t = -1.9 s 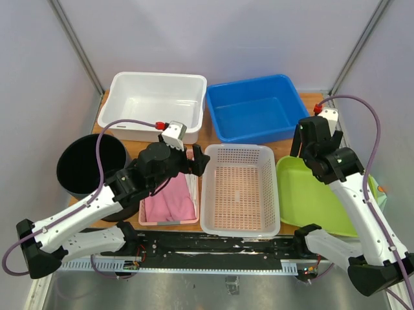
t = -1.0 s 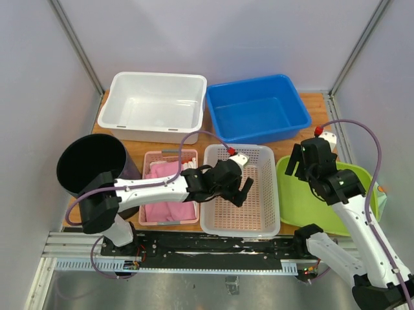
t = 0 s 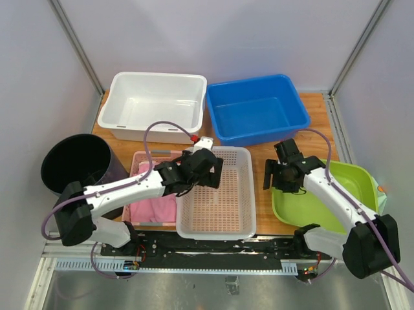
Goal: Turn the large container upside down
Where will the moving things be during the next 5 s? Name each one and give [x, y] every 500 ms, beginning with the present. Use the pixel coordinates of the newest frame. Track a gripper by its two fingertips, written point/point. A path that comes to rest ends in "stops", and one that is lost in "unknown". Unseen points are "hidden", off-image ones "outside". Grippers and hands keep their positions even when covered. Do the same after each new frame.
green plastic tub: [325, 196] [325, 191] [302, 144] [283, 156] [263, 157] [266, 167] [290, 168] [301, 170] [281, 161] [289, 160] [289, 160]
robot's left gripper: [196, 172]/[218, 177] [211, 155]/[233, 164] [213, 147]/[236, 157] [214, 148]/[236, 157] [209, 144]/[230, 150] [234, 152]/[250, 160] [248, 157]/[262, 166] [246, 153]/[262, 162] [250, 173]/[267, 181] [256, 180]/[274, 185] [252, 173]/[273, 177]
robot's right gripper: [266, 188]/[283, 190] [277, 180]/[278, 180] [277, 131]/[279, 132] [272, 136]/[272, 137] [261, 134]/[261, 135] [271, 145]/[271, 146] [275, 150]/[275, 154] [279, 151]/[280, 154] [286, 135]/[286, 136] [292, 132]/[292, 133] [292, 132]/[292, 133]

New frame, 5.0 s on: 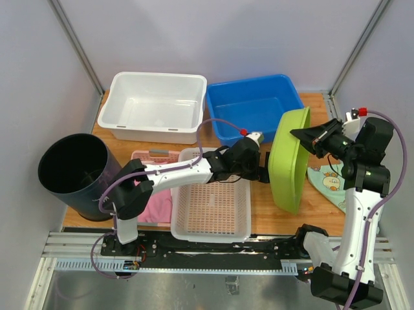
green plastic tub: [289, 160] [285, 161] [273, 159] [265, 164] [271, 167] [284, 168] [285, 183] [281, 191] [281, 191] [281, 191] [298, 195]
white perforated basket: [212, 195] [203, 196] stops
pink basket with towels: [151, 188] [142, 188] stops
large dark bucket: [83, 176] [71, 178] [69, 178] stops
mint patterned cloth: [349, 194] [349, 194] [349, 194] [349, 194] [349, 194] [349, 194] [349, 194] [350, 194] [355, 194] [360, 196] [362, 197]
robot's left gripper: [252, 173]/[273, 177] [239, 171]/[261, 174] [223, 150]/[246, 150] [214, 140]/[237, 139] [234, 151]/[256, 156] [253, 162]/[273, 168] [264, 168]/[285, 174] [237, 151]/[259, 156] [187, 145]/[211, 144] [180, 148]/[203, 145] [183, 148]/[206, 146]
robot's right gripper: [292, 132]/[292, 133] [290, 132]/[290, 133] [284, 131]/[284, 132] [276, 137]/[276, 138] [280, 144]/[279, 146] [297, 141]/[307, 152] [339, 172]/[359, 186] [303, 169]/[321, 178] [252, 168]/[272, 168] [241, 167]/[260, 165] [267, 175]/[287, 172]

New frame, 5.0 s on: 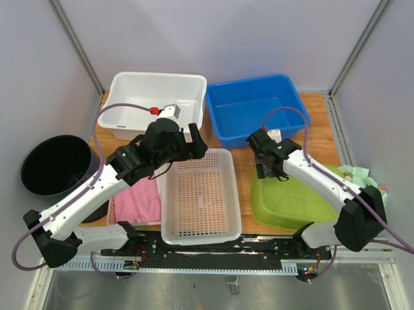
blue plastic tub: [257, 109] [257, 109] [257, 109] [257, 109] [249, 96] [243, 92] [273, 101] [284, 115] [278, 125] [284, 126] [293, 126]
robot's left gripper: [183, 148]/[206, 146] [178, 141]/[202, 138] [152, 143]/[176, 135] [155, 147]/[178, 140] [161, 145]/[184, 139] [163, 146]/[185, 140] [170, 145]/[191, 139] [177, 144]/[197, 139] [176, 143]/[196, 138] [166, 149]/[187, 143] [175, 156]/[198, 151]
robot's right gripper: [267, 175]/[287, 172] [242, 141]/[262, 137] [204, 123]/[219, 118] [213, 126]/[216, 126] [245, 79]/[248, 81] [255, 67]/[255, 70] [315, 87]/[312, 97] [334, 110]/[342, 125] [279, 103]/[294, 109] [218, 123]/[230, 124] [253, 119]/[267, 121]

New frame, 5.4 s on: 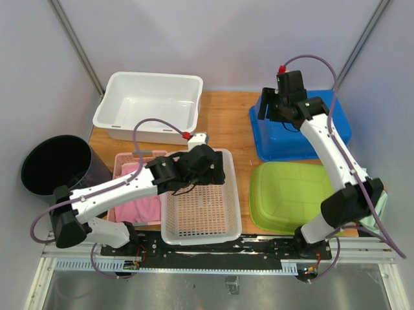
white plastic tub: [149, 107] [149, 107] [149, 107] [149, 107] [149, 107] [149, 107] [149, 107] [149, 107] [149, 107] [180, 97] [218, 85]
white perforated basket: [201, 197] [200, 193] [204, 186] [216, 185] [228, 185] [225, 192] [215, 199] stops
robot's left gripper: [200, 175]/[224, 175] [223, 185]/[243, 188] [242, 183]/[245, 184] [245, 166]/[246, 165] [223, 167]/[224, 165] [202, 176]/[210, 168] [180, 167]/[198, 159] [175, 115]/[199, 114] [187, 106]/[204, 108] [200, 112]/[203, 112] [224, 77]/[226, 75]
robot's right gripper: [259, 115]/[276, 118] [278, 138]/[297, 141] [288, 138]/[308, 141] [292, 135]/[312, 137] [291, 135]/[311, 138] [289, 134]/[308, 138] [283, 137]/[301, 140] [278, 137]/[297, 140] [277, 141]/[295, 144] stops

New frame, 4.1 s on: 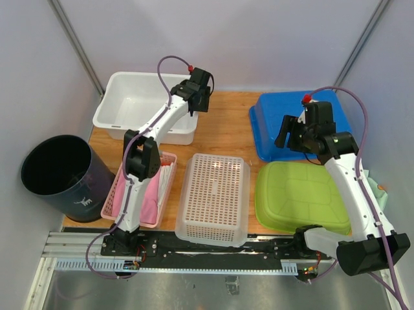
white plastic tub: [149, 107] [188, 95] [226, 82] [231, 84] [216, 91] [200, 97] [198, 98] [201, 110] stops
robot's left gripper: [187, 107]/[202, 109] [203, 110]/[206, 110] [230, 68]/[232, 67] [228, 65]/[228, 63] [187, 64]/[185, 61] [168, 86]/[163, 72] [156, 88]/[161, 71] [141, 109]/[155, 95] [121, 97]/[145, 87] [90, 127]/[116, 115] [86, 126]/[112, 113]
robot's right gripper: [276, 142]/[294, 145] [277, 143]/[295, 146] [279, 143]/[297, 147] [280, 144]/[298, 147] [280, 144]/[298, 147] [280, 144]/[297, 147] [278, 146]/[295, 150] [277, 147]/[294, 150] [267, 145]/[283, 148] [191, 167]/[205, 159] [155, 191]/[165, 180]

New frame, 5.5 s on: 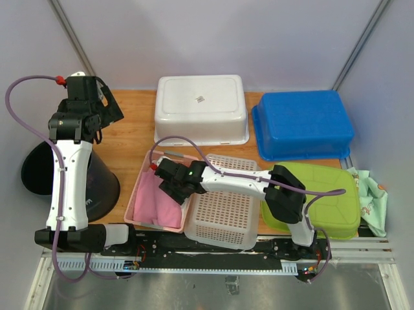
green plastic tub: [311, 199] [322, 198] stops
white perforated basket: [224, 201] [235, 201] stops
pink basket with towels: [162, 191] [173, 191] stops
large dark bucket: [68, 178] [68, 178] [68, 178] [86, 165] [112, 129] [113, 141] [116, 148] [117, 147] [123, 139] stops
robot's left gripper: [88, 126]/[114, 114] [81, 136]/[106, 123] [78, 156]/[94, 144] [101, 133]/[101, 133] [103, 103]/[103, 103] [98, 131]/[99, 125] [107, 166]/[118, 147] [106, 171]/[118, 157] [114, 168]/[122, 162] [114, 166]/[122, 160] [111, 170]/[120, 163]
robot's right gripper: [180, 197]/[190, 185] [188, 192]/[200, 178] [206, 169]/[221, 158] [216, 164]/[232, 155] [224, 163]/[241, 155] [223, 163]/[239, 155] [185, 156]/[197, 146] [147, 134]/[156, 123] [142, 111]/[151, 101] [142, 117]/[148, 109] [150, 120]/[151, 116]

